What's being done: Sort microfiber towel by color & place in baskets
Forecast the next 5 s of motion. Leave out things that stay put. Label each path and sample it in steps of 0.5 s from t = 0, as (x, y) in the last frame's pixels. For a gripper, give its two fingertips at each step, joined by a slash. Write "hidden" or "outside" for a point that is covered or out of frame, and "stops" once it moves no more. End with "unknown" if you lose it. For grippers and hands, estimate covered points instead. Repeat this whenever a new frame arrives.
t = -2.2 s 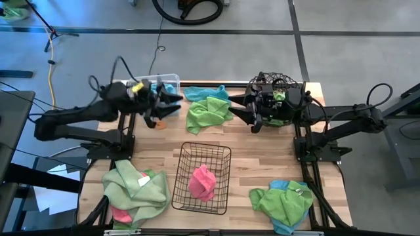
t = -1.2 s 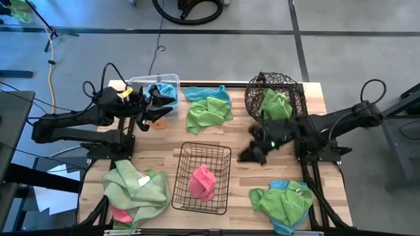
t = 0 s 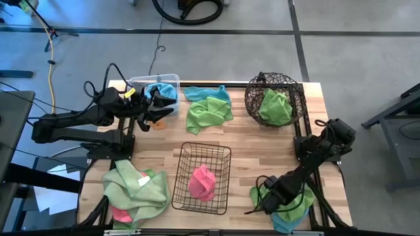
green towel: (283, 201) (265, 182) (247, 162) (229, 140) (221, 125) (236, 117) (266, 83) (269, 94) (269, 106) stops
robot's left gripper: (176, 102)/(174, 110) (176, 102)/(174, 109) (172, 99)/(169, 107) (152, 90)/(147, 99) (152, 90)/(148, 99) (161, 94)/(158, 103) stops
robot's right gripper: (278, 205)/(285, 201) (283, 200)/(283, 199) (269, 167)/(269, 167) (233, 136)/(233, 136) (225, 120)/(225, 120) (241, 113)/(241, 113) (275, 74)/(275, 74) (275, 84)/(275, 84) (273, 106)/(273, 106) (273, 104)/(278, 103) (272, 96)/(282, 92)

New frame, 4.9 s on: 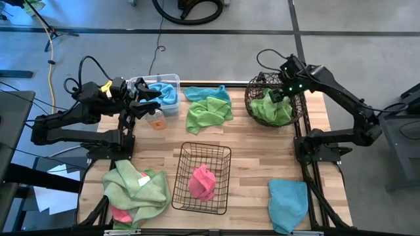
green towel: (207, 113) (207, 113) (207, 113) (207, 113) (207, 113) (207, 113) (207, 114) (203, 116) (205, 121) (231, 107) (257, 94)
robot's left gripper: (161, 94)/(158, 103) (163, 96)/(160, 105) (163, 96)/(160, 105) (165, 98)/(163, 108) (167, 99)/(165, 108) (167, 103)/(165, 112) (167, 103)/(165, 112) (167, 103)/(165, 112) (167, 103)/(165, 112) (167, 100)/(166, 109) (166, 98)/(166, 107)
robot's right gripper: (273, 98)/(283, 94) (254, 92)/(258, 88) (235, 106)/(235, 94) (228, 113)/(229, 99) (225, 114)/(226, 101) (208, 113)/(214, 103) (209, 119)/(218, 114) (212, 123)/(218, 118) (211, 113)/(212, 113) (231, 92)/(231, 92) (272, 86)/(272, 86)

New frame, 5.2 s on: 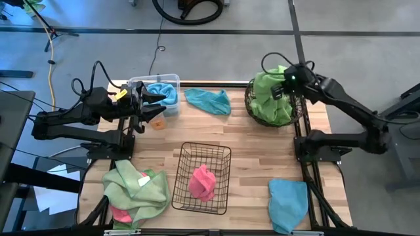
green towel: (268, 88) (268, 99) (268, 106) stops
robot's left gripper: (166, 98)/(166, 107) (165, 95)/(164, 105) (165, 95)/(164, 104) (165, 96)/(164, 105) (166, 98)/(166, 107) (166, 98)/(166, 107) (167, 111)/(165, 121) (170, 142)/(166, 152) (177, 139)/(176, 149) (182, 144)/(181, 153) (163, 164)/(160, 173)
robot's right gripper: (282, 83)/(282, 83) (269, 109)/(269, 109) (267, 107)/(273, 105) (264, 88)/(272, 84) (242, 92)/(245, 84) (228, 115)/(227, 102) (226, 116)/(226, 105) (226, 115)/(227, 104) (230, 121)/(230, 109) (231, 123)/(230, 109) (229, 130)/(230, 119)

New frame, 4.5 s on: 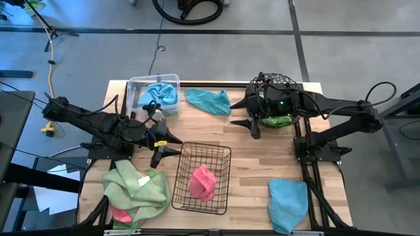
pale green towel with white tag: (136, 192) (136, 192) (136, 192) (137, 192) (139, 192) (142, 191) (164, 156) (183, 122) (202, 105) (203, 108) (197, 110)
robot's left gripper: (182, 144)/(181, 153) (163, 164)/(160, 173) (138, 184)/(135, 193) (136, 187)/(135, 196) (135, 190)/(135, 190) (134, 181)/(134, 181) (149, 144)/(149, 144) (171, 105)/(171, 105) (203, 92)/(203, 92) stops
robot's right gripper: (231, 123)/(230, 109) (229, 130)/(230, 119) (220, 144)/(223, 135) (219, 145)/(221, 135) (221, 146)/(222, 135) (220, 146)/(221, 134) (212, 143)/(211, 131) (209, 126)/(210, 113) (209, 111)/(212, 97) (209, 101)/(214, 87) (204, 107)/(208, 93)

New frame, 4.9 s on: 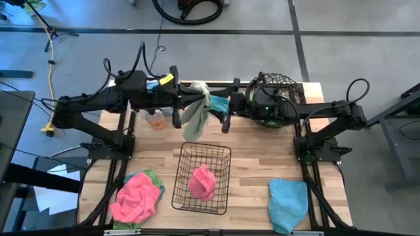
pale green towel with white tag: (196, 111) (200, 107) (218, 99) (247, 88) (266, 92) (270, 98) stops
robot's left gripper: (205, 94)/(205, 94) (212, 94)/(212, 94) (205, 83)/(206, 86) (181, 82)/(185, 91) (183, 90)/(185, 97) (182, 88)/(184, 95) (182, 87)/(184, 94) (180, 90)/(182, 97) (181, 103)/(182, 111) (184, 103)/(186, 110) (206, 92)/(210, 98)
robot's right gripper: (204, 107)/(208, 93) (204, 101)/(205, 97) (216, 93)/(216, 93) (257, 72)/(257, 72) (279, 72)/(279, 72) (276, 103)/(276, 103) (277, 100)/(285, 98) (266, 89)/(273, 85) (242, 109)/(241, 99) (233, 110)/(233, 99) (233, 101)/(235, 92)

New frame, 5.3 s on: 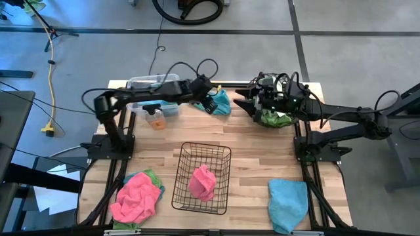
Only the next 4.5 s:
teal blue towel: (209, 101) (209, 101) (211, 102) (217, 121) (213, 129) (215, 118) (187, 106) (161, 86) (149, 68) (150, 73)
robot's left gripper: (207, 94)/(212, 99) (210, 107)/(215, 110) (211, 110)/(217, 113) (214, 129)/(216, 130) (209, 133)/(209, 133) (207, 113)/(207, 113) (178, 101)/(178, 101) (145, 76)/(145, 76) (142, 64)/(142, 64) (149, 76)/(149, 76)
robot's right gripper: (233, 100)/(235, 91) (234, 98)/(236, 89) (233, 98)/(236, 89) (233, 100)/(235, 91) (233, 101)/(235, 91) (236, 97)/(236, 87) (239, 94)/(238, 83) (240, 88)/(241, 78) stops

